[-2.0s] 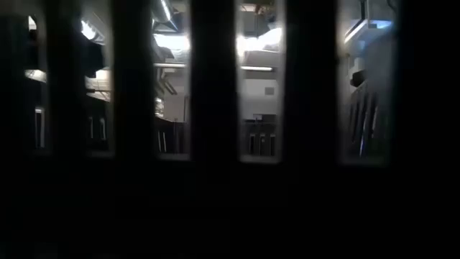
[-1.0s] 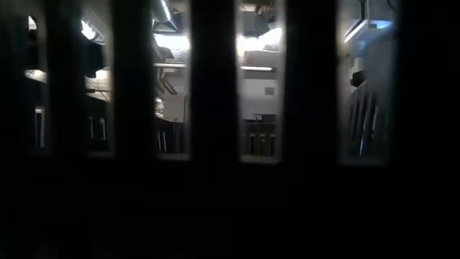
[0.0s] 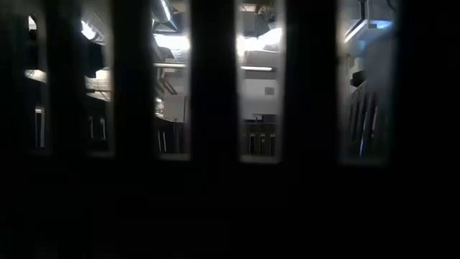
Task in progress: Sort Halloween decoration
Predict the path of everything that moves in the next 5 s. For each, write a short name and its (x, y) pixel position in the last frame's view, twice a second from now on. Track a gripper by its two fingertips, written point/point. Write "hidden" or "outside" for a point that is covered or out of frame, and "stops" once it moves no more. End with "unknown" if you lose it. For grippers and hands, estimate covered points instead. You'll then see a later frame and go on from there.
right gripper: (351, 82)/(354, 75) (351, 82)/(354, 75) (351, 82)/(354, 75) (351, 82)/(354, 75) (351, 82)/(353, 74) (351, 80)/(352, 72) (352, 75)/(352, 67) (355, 68)/(352, 60) (345, 96)/(335, 86) (337, 117)/(323, 110) (335, 127)/(321, 122)

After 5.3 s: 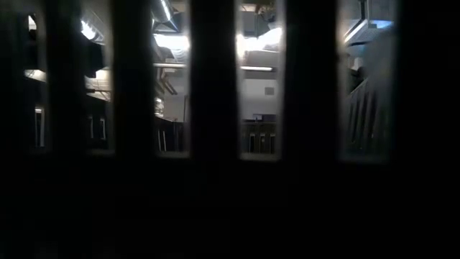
right gripper: (334, 133)/(320, 129) (331, 133)/(323, 129) (320, 112)/(315, 106) (296, 82)/(293, 76) (265, 87)/(271, 74) (241, 109)/(259, 89) (267, 112)/(291, 99) (316, 119)/(309, 108) (334, 133)/(320, 126) (337, 133)/(322, 127) (339, 133)/(325, 127)

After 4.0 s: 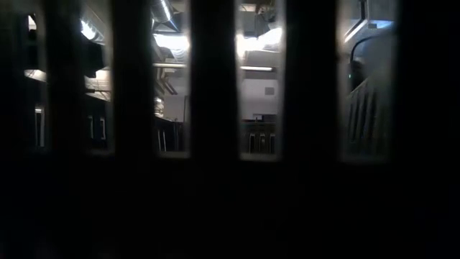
right gripper: (334, 133)/(320, 126) (337, 133)/(322, 127) (339, 133)/(325, 127) (341, 133)/(327, 128) (337, 135)/(327, 131) (334, 135)/(327, 131) (331, 119)/(325, 115) (318, 86)/(314, 80) (295, 40)/(292, 33) (276, 12)/(274, 4) (271, 7)/(268, 0)

